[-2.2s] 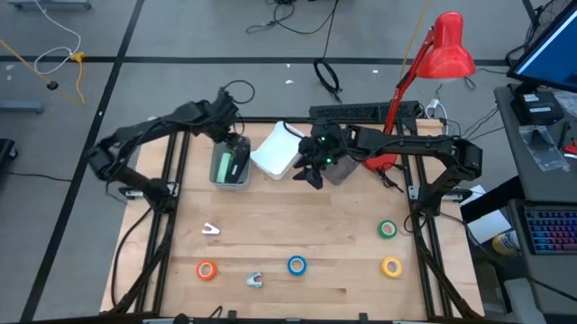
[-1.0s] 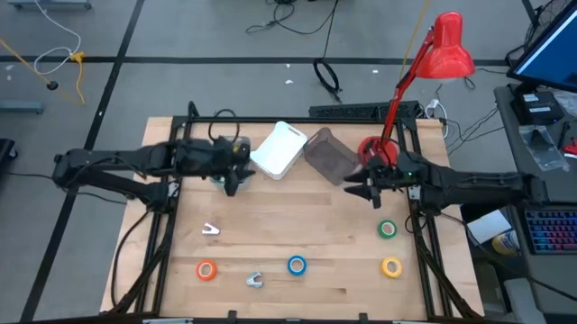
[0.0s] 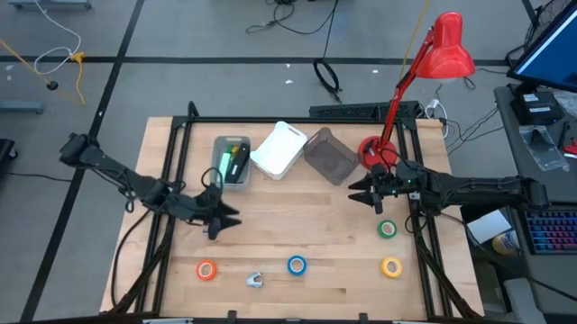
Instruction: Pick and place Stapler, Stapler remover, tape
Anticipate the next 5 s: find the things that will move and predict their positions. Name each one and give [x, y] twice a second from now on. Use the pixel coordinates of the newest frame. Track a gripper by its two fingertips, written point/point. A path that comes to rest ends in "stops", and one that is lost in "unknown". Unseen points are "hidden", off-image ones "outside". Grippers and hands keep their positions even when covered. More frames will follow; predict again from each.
orange tape roll: [206, 269] [206, 269] [206, 269] [206, 269] [206, 269] [205, 266] [221, 247] [243, 224] [268, 201] [306, 192] [328, 186]
robot's left gripper: [240, 214]/[242, 223] [209, 250]/[212, 258] [194, 255]/[201, 263] [197, 257]/[205, 266] [199, 258]/[206, 267] [200, 260]/[202, 263] [208, 264]/[209, 266] [242, 232]/[243, 234] [272, 199]/[272, 199] [315, 189]/[315, 190] [331, 185]/[332, 185]
robot's right gripper: [348, 196]/[348, 188] [348, 196]/[348, 188] [348, 196]/[348, 188] [348, 196]/[348, 188] [348, 196]/[348, 188] [348, 196]/[348, 188] [348, 196]/[348, 188] [347, 194]/[347, 187] [351, 178]/[348, 171] [345, 176]/[344, 163] [343, 176]/[341, 160]

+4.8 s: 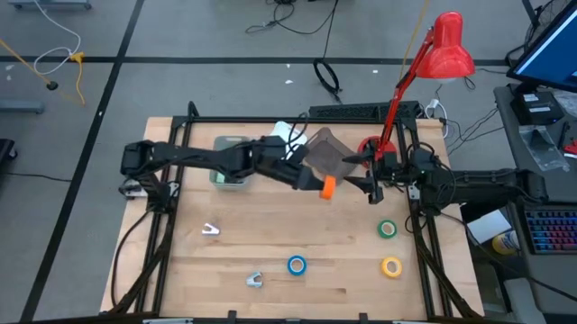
orange tape roll: [328, 187] [329, 185] [330, 182] [329, 178] [330, 172] [329, 161] [327, 150] [332, 152] [340, 157] [343, 160] [343, 162]
robot's left gripper: [328, 187]/[329, 187] [331, 181]/[332, 181] [330, 181]/[331, 181] [328, 181]/[329, 181] [325, 177]/[328, 178] [302, 166]/[307, 170] [281, 143]/[287, 150] [260, 145]/[265, 152] [257, 149]/[262, 156] stops
robot's right gripper: [343, 176]/[342, 160] [341, 177]/[340, 160] [331, 179]/[329, 162] [330, 172]/[330, 167] [330, 166]/[330, 164] [331, 156]/[331, 155] [330, 143]/[330, 141] [336, 147]/[337, 146] [347, 152]/[348, 151] stops

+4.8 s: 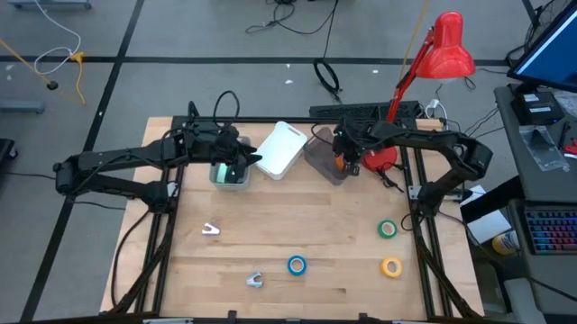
green tape roll: [387, 229] [387, 229] [387, 229] [387, 229] [387, 229] [387, 229] [387, 229] [387, 229] [386, 229] [385, 229] [366, 232]
robot's left gripper: [257, 149]/[262, 157] [257, 149]/[262, 157] [257, 149]/[262, 157] [257, 150]/[262, 156] [261, 163]/[264, 172] [262, 172]/[264, 183] [236, 170]/[237, 180] [231, 168]/[231, 179] stops
robot's right gripper: [345, 156]/[346, 154] [345, 158]/[346, 154] [347, 152]/[348, 146] [379, 192]/[379, 187] [388, 214]/[385, 205] [389, 220]/[385, 210] [393, 226]/[389, 217] [390, 230]/[389, 220] [390, 228]/[391, 219] [389, 229]/[389, 224] [369, 228]/[370, 227]

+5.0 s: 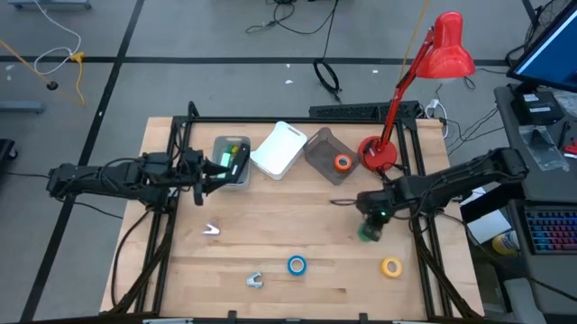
green tape roll: [366, 232] [325, 180] [326, 150] stops
robot's left gripper: [231, 170]/[231, 180] [232, 174]/[231, 185] [231, 174]/[231, 184] [231, 174]/[231, 184] [231, 172]/[231, 182] [231, 171]/[231, 181] [231, 171]/[231, 181] [231, 171]/[231, 181] [231, 183]/[230, 193] [230, 185]/[229, 196] [228, 188]/[224, 200]
robot's right gripper: [369, 228]/[370, 227] [330, 178]/[331, 177] [332, 150]/[333, 149] [331, 145]/[332, 144] [332, 145]/[333, 144] [330, 144]/[331, 141] [331, 143]/[333, 137] [329, 147]/[331, 141] [345, 198]/[345, 195] [381, 235]/[382, 231] [393, 254]/[396, 248]

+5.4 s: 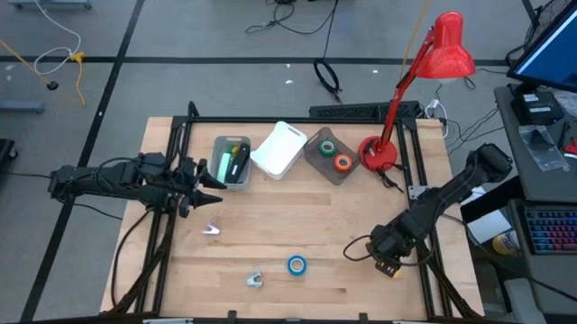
yellow tape roll: [391, 266] [391, 266] [390, 266] [367, 266] [333, 234] [323, 190] [329, 153] [333, 153] [337, 154] [340, 157] [341, 160]
robot's right gripper: [394, 266]/[401, 256] [392, 265]/[401, 256] [394, 262]/[400, 257] [386, 267]/[387, 266] [328, 237]/[329, 237] [322, 180]/[322, 179] [333, 150]/[334, 149] [342, 148]/[342, 146] [342, 148]/[342, 147] [342, 156]/[342, 154] [344, 159]/[344, 155]

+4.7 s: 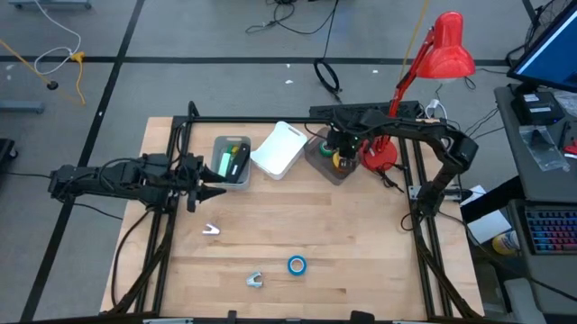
robot's left gripper: [228, 180]/[227, 191] [228, 180]/[227, 191] [228, 180]/[227, 191] [228, 180]/[227, 191] [228, 182]/[226, 194] [215, 189]/[210, 202] [206, 184]/[202, 197] stops
robot's right gripper: [342, 156]/[343, 154] [343, 158]/[344, 154] [332, 147]/[333, 144] [313, 176]/[313, 173] [302, 220]/[301, 217] [302, 251]/[301, 248] [304, 260]/[303, 257] [303, 257]/[303, 254] [299, 257]/[299, 250] stops

